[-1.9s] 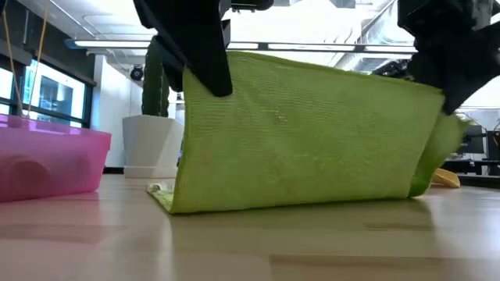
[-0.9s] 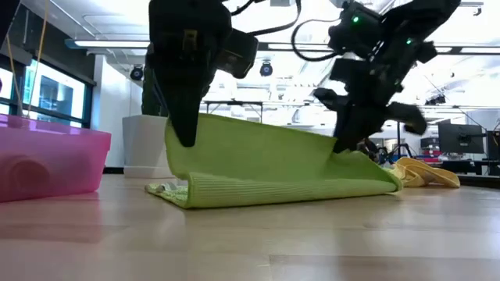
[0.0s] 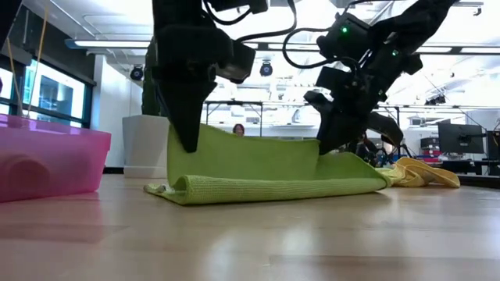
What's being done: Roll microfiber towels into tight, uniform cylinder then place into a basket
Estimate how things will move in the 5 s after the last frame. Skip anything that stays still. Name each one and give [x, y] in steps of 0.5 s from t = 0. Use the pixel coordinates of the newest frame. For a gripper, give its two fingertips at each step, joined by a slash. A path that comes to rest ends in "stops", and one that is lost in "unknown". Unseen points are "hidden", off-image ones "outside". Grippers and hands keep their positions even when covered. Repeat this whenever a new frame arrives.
green microfiber towel: [262, 172] [268, 185] [270, 188] [270, 189] [288, 193] [301, 196] [308, 195] [320, 194] stops
left gripper: [191, 152]/[187, 148] [171, 154]/[172, 150] [184, 165]/[186, 162] [206, 180]/[208, 177] [276, 175]/[281, 170] [284, 181]/[286, 176] [282, 187]/[286, 181] [316, 183]/[327, 173] [297, 168]/[306, 160] [278, 153]/[285, 147] [270, 151]/[276, 146]
right gripper: [320, 155]/[319, 150] [316, 147]/[310, 139] [332, 155]/[327, 149] [353, 168]/[350, 164] [344, 154]/[341, 150] [354, 159]/[351, 156] [355, 169]/[353, 166] [331, 166]/[330, 162] [323, 146]/[321, 142] [315, 126]/[312, 123] [317, 125]/[311, 122]

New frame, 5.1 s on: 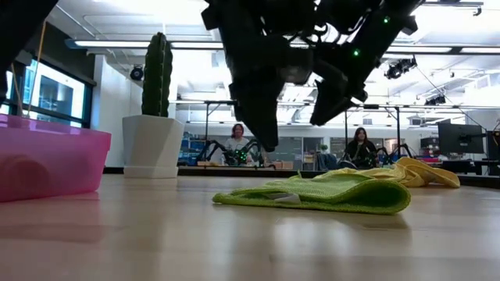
left gripper: [270, 151]/[275, 146] [239, 142]/[255, 146] [185, 146]/[206, 150] [129, 151]/[156, 154] [154, 139]/[173, 142] [184, 126]/[196, 128] [211, 115]/[216, 117] [220, 127]/[226, 123] [225, 146]/[235, 141] [224, 174]/[242, 168] [226, 179]/[251, 169]
right gripper: [318, 126]/[311, 123] [344, 110]/[340, 106] [370, 128]/[364, 123] [395, 148]/[387, 143] [392, 151]/[383, 146] [388, 152]/[377, 148] [387, 158]/[373, 153] [412, 195]/[384, 178] [420, 213]/[392, 194] [412, 214]/[400, 202] [408, 215]/[401, 206]

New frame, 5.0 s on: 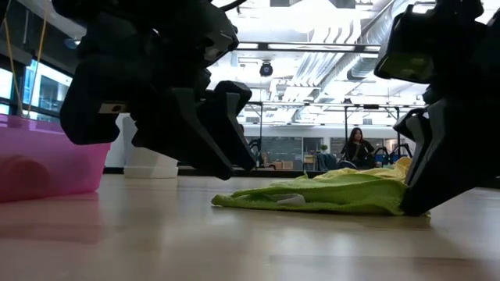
green microfiber towel: [327, 196] [324, 195] [324, 194] [324, 190] [321, 188] [320, 189] [320, 189] [320, 189] [318, 190] [316, 190] [312, 187]
left gripper: [226, 179]/[251, 169] [235, 205]/[253, 193] [246, 194]/[250, 188] [255, 180]/[250, 180] [259, 174]/[248, 180] [259, 179]/[239, 189] [254, 184]/[229, 196] [251, 187]/[227, 197] [251, 187]/[227, 198] [252, 175]/[229, 188] [258, 102]/[213, 112]
right gripper: [408, 215]/[401, 206] [404, 214]/[398, 206] [412, 214]/[406, 206] [415, 206]/[410, 199] [404, 196]/[401, 191] [400, 192]/[397, 187] [390, 161]/[386, 156] [368, 133]/[361, 127] [370, 189]/[353, 181] [389, 207]/[373, 193] [387, 206]/[371, 192]

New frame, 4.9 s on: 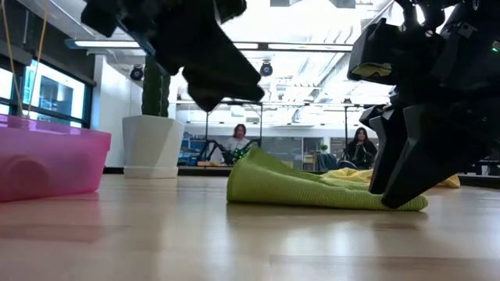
green microfiber towel: [312, 187] [307, 187] [305, 188] [304, 190] [299, 191] [286, 193] [265, 190] [253, 191] [243, 192] [234, 192] [230, 193]
left gripper: [259, 98]/[208, 110] [248, 125]/[244, 128] [243, 174]/[256, 161] [242, 198]/[248, 184] [238, 196]/[237, 190] [220, 191]/[202, 195] [203, 188]/[181, 196] [185, 185]/[167, 193] [169, 189]/[157, 192] [148, 201]/[147, 195] [139, 206]/[144, 197]
right gripper: [389, 207]/[373, 193] [377, 204]/[364, 191] [367, 201]/[355, 188] [362, 199]/[351, 187] [362, 198]/[351, 186] [364, 194]/[357, 185] [329, 173]/[338, 178] [322, 172]/[330, 177] [325, 168]/[324, 170] [341, 158]/[319, 155] [348, 155]/[317, 147]

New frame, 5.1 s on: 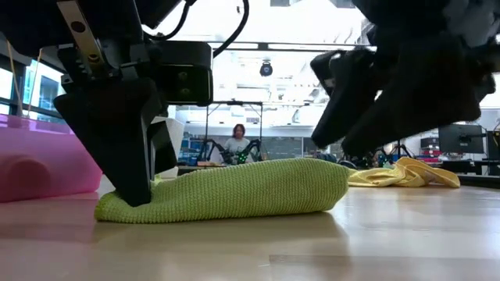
green microfiber towel: [230, 193] [222, 197] [208, 197] [211, 194] [215, 190] [209, 188] [216, 190] [223, 192] [225, 186] [232, 183] [234, 184]
left gripper: [139, 206]/[144, 197] [138, 205]/[144, 196] [118, 196]/[130, 193] [133, 167]/[141, 160] [148, 137]/[153, 126] [137, 106]/[167, 113] [130, 188]/[167, 176] [149, 210]/[173, 186] [158, 208]/[170, 190] [168, 206]/[174, 190] [170, 206]/[176, 190]
right gripper: [348, 155]/[317, 146] [324, 219]/[299, 184] [305, 208]/[303, 194] [301, 203]/[307, 193] [298, 197]/[312, 191] [287, 192]/[305, 187] [292, 197]/[310, 190] [293, 197]/[311, 190] [295, 189]/[312, 182] [300, 140]/[314, 139] [335, 138]/[305, 133]

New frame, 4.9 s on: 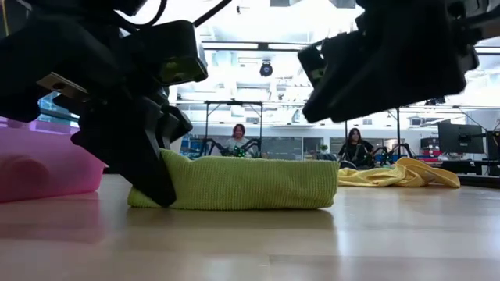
green microfiber towel: [234, 183] [233, 184] [229, 185] [225, 186] [225, 183] [223, 186] [226, 191] [222, 194] [205, 196] [198, 197] [205, 195]
left gripper: [169, 206]/[175, 190] [173, 205]/[178, 190] [174, 205]/[178, 190] [174, 202]/[179, 185] [170, 181]/[178, 156] [156, 164]/[177, 155] [150, 191]/[171, 180] [145, 205]/[157, 193] [125, 204]/[135, 194] [112, 203]/[125, 194] [127, 200]/[136, 193]
right gripper: [336, 120]/[308, 119] [324, 190]/[294, 174] [300, 194]/[284, 178] [302, 206]/[292, 190] [298, 205]/[297, 194] [289, 199]/[301, 192] [288, 197]/[303, 192] [289, 196]/[304, 191] [312, 190]/[304, 185] [326, 175]/[299, 163] [326, 199]/[298, 175]

